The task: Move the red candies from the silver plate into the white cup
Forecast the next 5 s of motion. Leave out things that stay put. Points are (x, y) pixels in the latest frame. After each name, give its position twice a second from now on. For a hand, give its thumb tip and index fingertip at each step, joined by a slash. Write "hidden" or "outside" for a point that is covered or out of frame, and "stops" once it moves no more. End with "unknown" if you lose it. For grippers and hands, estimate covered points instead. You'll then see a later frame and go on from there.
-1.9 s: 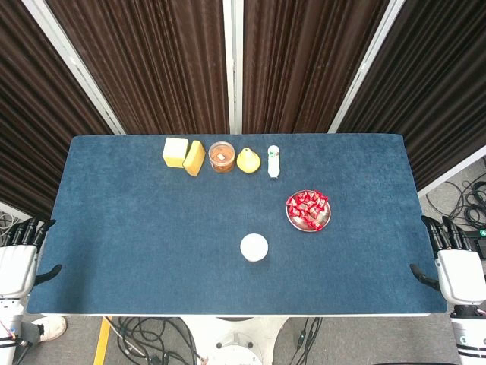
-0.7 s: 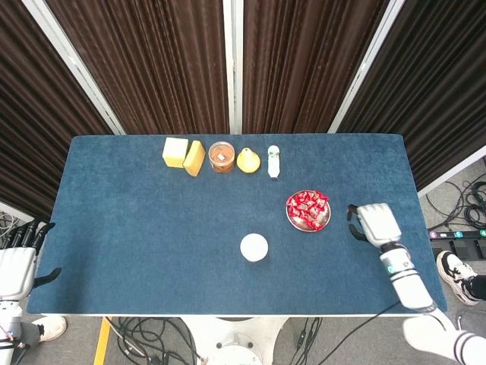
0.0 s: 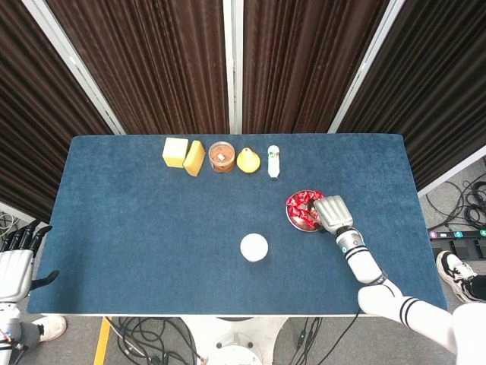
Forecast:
red wrapped candy: (306, 217) (305, 215) (305, 214) (306, 210) (281, 222) (256, 240) (253, 246) stops
left robot hand: (58, 271)/(51, 227) (56, 273)/(49, 227) (55, 273)/(48, 228) (55, 273)/(47, 228) (54, 273)/(47, 227) (50, 275)/(42, 230) (50, 275)/(41, 230) (52, 275)/(44, 230) (52, 277)/(43, 232) stops
right robot hand: (314, 224)/(309, 208) (309, 221)/(303, 207) (307, 220)/(302, 207) (309, 215)/(305, 205) (286, 225)/(282, 217) (260, 239)/(256, 232) (264, 240)/(252, 222) (297, 229)/(286, 210) (323, 224)/(317, 209) (323, 226)/(317, 212) (321, 225)/(315, 213)

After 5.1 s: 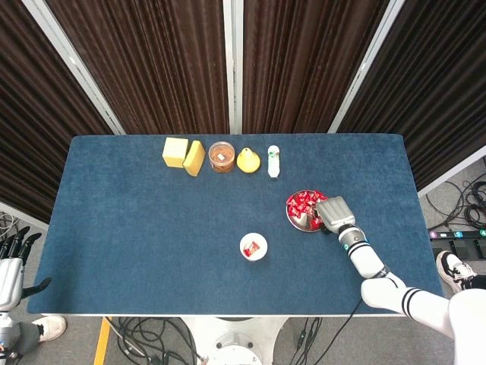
red wrapped candy: (317, 221) (311, 216) (268, 243) (254, 250) stops
red wrapped candy: (295, 211) (295, 211) (295, 211) (295, 211) (295, 211) (295, 211) (295, 211) (294, 212) (293, 211) (276, 223) (255, 243)
right robot hand: (320, 225)/(315, 213) (312, 221)/(307, 210) (271, 246)/(265, 238) (259, 249)/(248, 236) (298, 212)/(289, 195) (301, 217)/(295, 202) (303, 220)/(296, 203) (298, 217)/(293, 205) (297, 216)/(293, 206) (280, 226)/(275, 217) (260, 244)/(253, 235)

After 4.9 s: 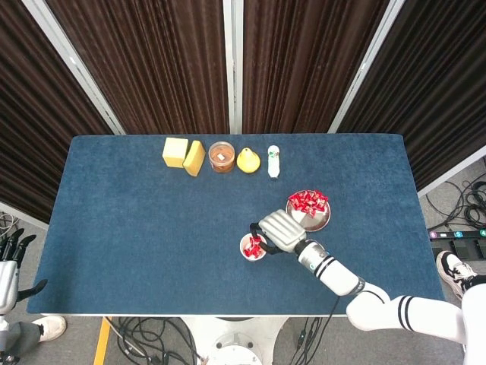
red wrapped candy: (295, 202) (295, 202) (295, 202) (295, 202) (292, 205) (293, 207) (292, 209) (283, 214) (257, 239) (254, 246) (251, 246)
right robot hand: (260, 243)/(254, 236) (260, 246)/(249, 234) (301, 208)/(294, 192) (304, 210)/(298, 194) (298, 214)/(292, 202) (299, 214)/(293, 202) (296, 214)/(290, 203) (287, 217)/(281, 209) (260, 244)/(252, 236) (261, 247)/(253, 238) (281, 223)/(273, 209)

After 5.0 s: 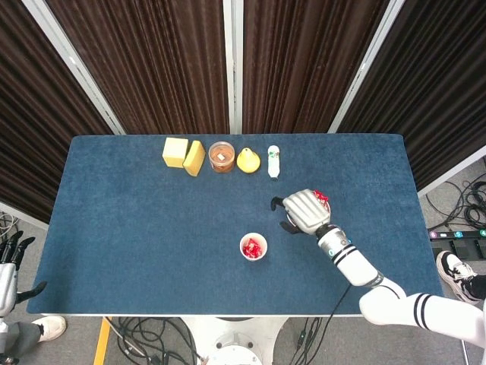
red wrapped candy: hidden (309, 210) (309, 210) (308, 211) (292, 214) (265, 236) (255, 245) stops
right robot hand: (281, 223)/(273, 209) (317, 215)/(311, 199) (314, 216)/(308, 202) (311, 215)/(306, 205) (295, 218)/(290, 209) (267, 240)/(260, 232) (259, 252)/(247, 239) (293, 222)/(283, 206) (313, 210)/(307, 192) (311, 213)/(305, 198) (309, 213)/(303, 200)

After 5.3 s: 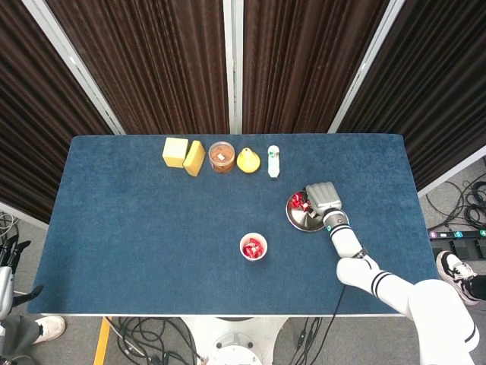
red wrapped candy: (305, 205) (280, 217) (259, 237) (253, 243) stops
red wrapped candy: (297, 200) hidden (295, 200) (295, 200) (295, 200) (295, 200) (294, 200) (295, 202) (296, 203) (294, 203) (279, 216)
right robot hand: (310, 211)/(305, 200) (284, 221)/(279, 212) (263, 240)/(256, 233) (266, 236)/(257, 225) (277, 224)/(267, 209) (298, 209)/(291, 193) (300, 209)/(294, 194) (304, 209)/(298, 196) (304, 210)/(299, 198) (299, 209)/(294, 198) (283, 220)/(277, 211)

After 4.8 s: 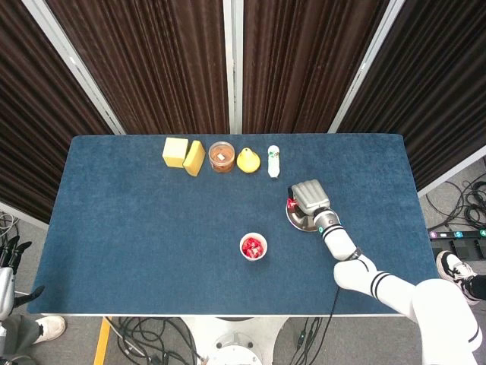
red wrapped candy: (292, 203) (260, 235) (254, 247) stops
red wrapped candy: hidden (321, 205) (321, 205) (321, 205) hidden (321, 205) (319, 205) (307, 207) (306, 207) (307, 208) (281, 222)
red wrapped candy: hidden (316, 196) (316, 196) (316, 196) (316, 196) (316, 196) (313, 197) (301, 198) stops
right robot hand: (295, 208)/(291, 198) (264, 239)/(256, 231) (260, 252)/(251, 244) (260, 249)/(249, 239) (311, 215)/(305, 202) (340, 207)/(335, 195) (331, 211)/(325, 197) (312, 212)/(307, 200) (311, 211)/(305, 200) (310, 212)/(306, 202) (284, 226)/(278, 217)

